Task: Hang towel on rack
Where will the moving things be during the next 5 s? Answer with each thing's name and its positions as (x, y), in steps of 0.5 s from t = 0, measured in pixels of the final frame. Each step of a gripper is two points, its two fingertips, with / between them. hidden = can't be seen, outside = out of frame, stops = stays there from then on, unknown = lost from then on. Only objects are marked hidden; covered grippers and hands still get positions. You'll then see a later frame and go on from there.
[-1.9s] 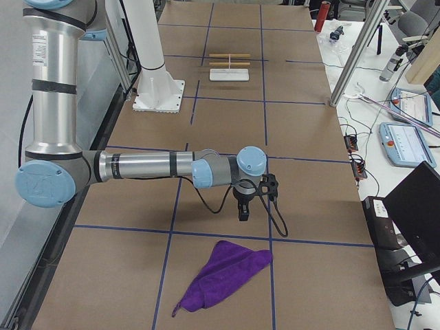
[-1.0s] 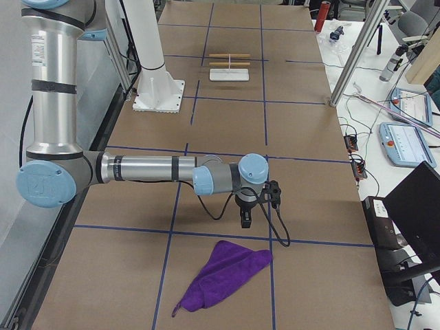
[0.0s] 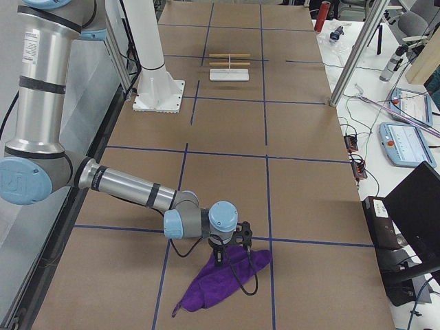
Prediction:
purple towel: (223, 276) (223, 276) (223, 276) (223, 276) (225, 267) (231, 238) (237, 209) (245, 167) (250, 117) (242, 88) (238, 80)
robot's left gripper: outside/(251, 0) outside/(251, 1) outside/(250, 1) outside/(250, 1) outside/(250, 1) outside/(251, 0) outside outside/(263, 3) (263, 20)/(265, 21) (255, 35)/(263, 36) (242, 47)/(252, 48)
robot's right gripper: (216, 239)/(217, 260) (202, 253)/(203, 273) (197, 261)/(197, 280) (200, 262)/(201, 279) (204, 265)/(204, 274) (216, 254)/(216, 254) (234, 207)/(234, 207) (246, 144)/(246, 144) (249, 90)/(249, 91) (240, 65)/(240, 65) (235, 57)/(235, 57)

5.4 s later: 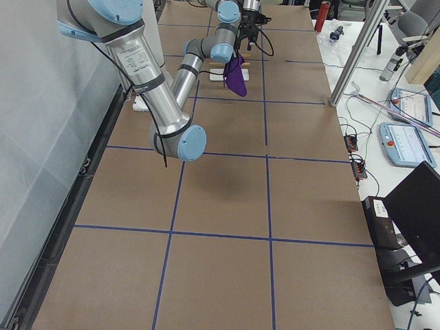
purple towel: (235, 76) (235, 74) (234, 72) (234, 70) (234, 68) (237, 60) (236, 58) (232, 61) stops
robot's left gripper: (238, 51)/(248, 53) (238, 56)/(247, 57) (239, 61)/(241, 61) (239, 59)/(240, 59) (237, 53)/(237, 53) (237, 44)/(237, 44) (239, 36)/(239, 36) (239, 38)/(240, 38) (239, 37)/(243, 38) (245, 31)/(245, 34) (256, 10)/(251, 15)
robot's right gripper: (232, 54)/(232, 54) (231, 51)/(231, 51) (231, 51)/(231, 51) (230, 51)/(231, 54) (227, 59)/(231, 74) (232, 73)/(234, 90) (234, 78)/(236, 94) (234, 79)/(236, 96) (237, 100)/(237, 117) (244, 143)/(246, 160) (250, 185)/(254, 205)

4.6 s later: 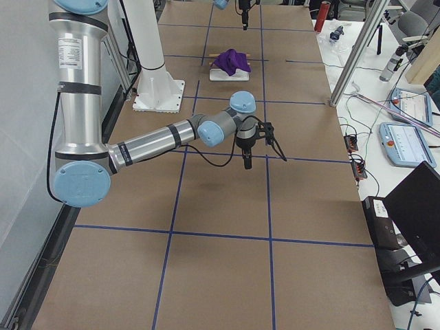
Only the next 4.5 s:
robot's left gripper: (247, 29)/(245, 32) (256, 7)/(252, 12) outside/(251, 2) outside/(250, 2) outside/(249, 2) outside/(249, 2) outside/(250, 2) outside/(250, 1) outside/(248, 2) outside/(246, 3)
robot's right gripper: (246, 149)/(248, 166) (250, 190)/(254, 211) (246, 205)/(251, 227) (247, 201)/(252, 224) (247, 201)/(252, 224) (250, 196)/(256, 218) (253, 193)/(259, 215) (261, 191)/(267, 213) (261, 192)/(267, 213) (252, 196)/(258, 218)

